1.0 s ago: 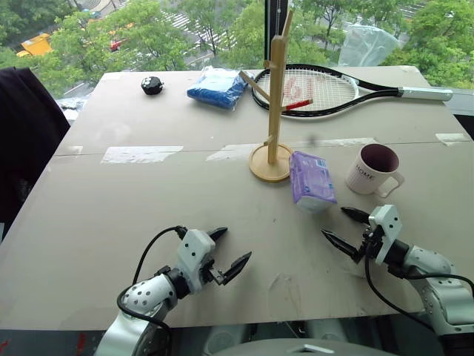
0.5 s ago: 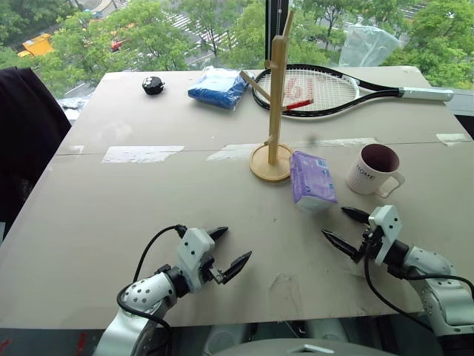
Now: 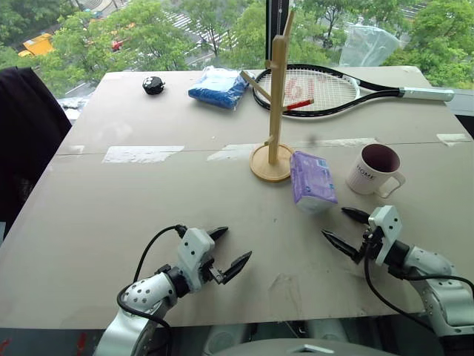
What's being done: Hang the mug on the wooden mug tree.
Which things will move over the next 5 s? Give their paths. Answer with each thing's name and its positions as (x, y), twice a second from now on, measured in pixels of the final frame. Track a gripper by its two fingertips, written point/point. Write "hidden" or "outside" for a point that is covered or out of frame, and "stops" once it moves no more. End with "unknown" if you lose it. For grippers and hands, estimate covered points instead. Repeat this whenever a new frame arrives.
purple tissue pack: (312, 182) (312, 182) (319, 162) (328, 137) (420, 102) (420, 157) (415, 175) (417, 173) (415, 170) (413, 169) (411, 170)
pale pink mug: (373, 170) (373, 170) (373, 170) (373, 170) (373, 170) (373, 170) (373, 170) (373, 170) (367, 177) (345, 159) (321, 122)
left gripper: (228, 228)/(252, 251) (236, 209)/(256, 239) (247, 192)/(267, 228) (256, 179)/(274, 218) (296, 155)/(313, 196) (322, 145)/(341, 184) (320, 156)/(336, 194) (317, 160)/(333, 197) (311, 159)/(328, 196) (288, 162)/(310, 194) (247, 156)/(282, 179)
right gripper: (341, 208)/(321, 230) (321, 188)/(302, 217) (327, 173)/(314, 193) (338, 162)/(328, 165) (416, 128)/(407, 130) (442, 152)/(439, 160) (415, 186)/(387, 196) (404, 189)/(373, 193) (387, 185)/(381, 187) (367, 151)/(362, 160) (340, 90)/(339, 102)

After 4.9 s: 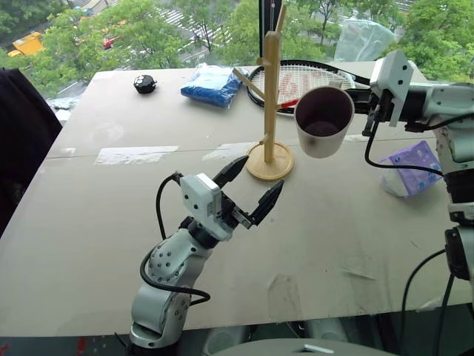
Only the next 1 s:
pale pink mug: (324, 121) (309, 126) (293, 131)
left gripper: (248, 156)/(284, 179) (241, 155)/(277, 179) (233, 155)/(270, 178)
right gripper: (344, 91)/(343, 102) (323, 84)/(322, 105) (302, 77)/(300, 109)

